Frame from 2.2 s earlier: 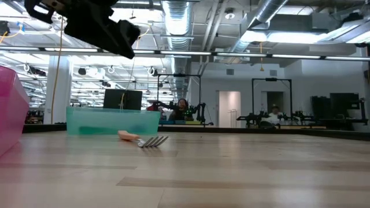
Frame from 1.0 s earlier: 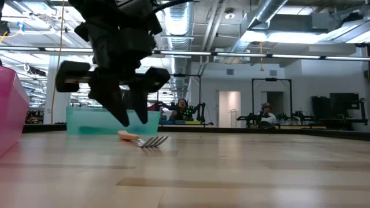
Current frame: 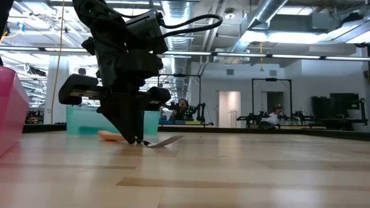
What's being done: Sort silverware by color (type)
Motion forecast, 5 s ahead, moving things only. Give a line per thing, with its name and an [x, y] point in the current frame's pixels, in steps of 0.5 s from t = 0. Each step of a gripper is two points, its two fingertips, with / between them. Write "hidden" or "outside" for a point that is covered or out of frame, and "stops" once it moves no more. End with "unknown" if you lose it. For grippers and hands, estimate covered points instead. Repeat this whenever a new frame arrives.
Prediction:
fork with orange handle: [138, 139] [142, 94] [134, 26] hidden hidden hidden hidden hidden hidden hidden hidden
robot's left gripper: [133, 151]/[131, 151] [154, 112]/[153, 112] [140, 15]/[139, 14] outside outside outside outside outside outside outside outside

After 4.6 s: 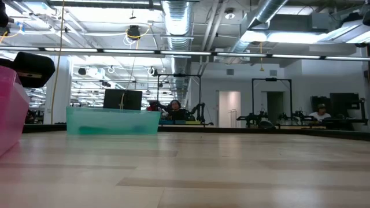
robot's left gripper: outside outside outside outside outside outside outside outside outside outside [40, 11]/outside
robot's right gripper: outside outside outside outside outside outside outside outside/[303, 6] [294, 32]/[289, 44] [294, 44]/[288, 53] [295, 49]/[289, 56]

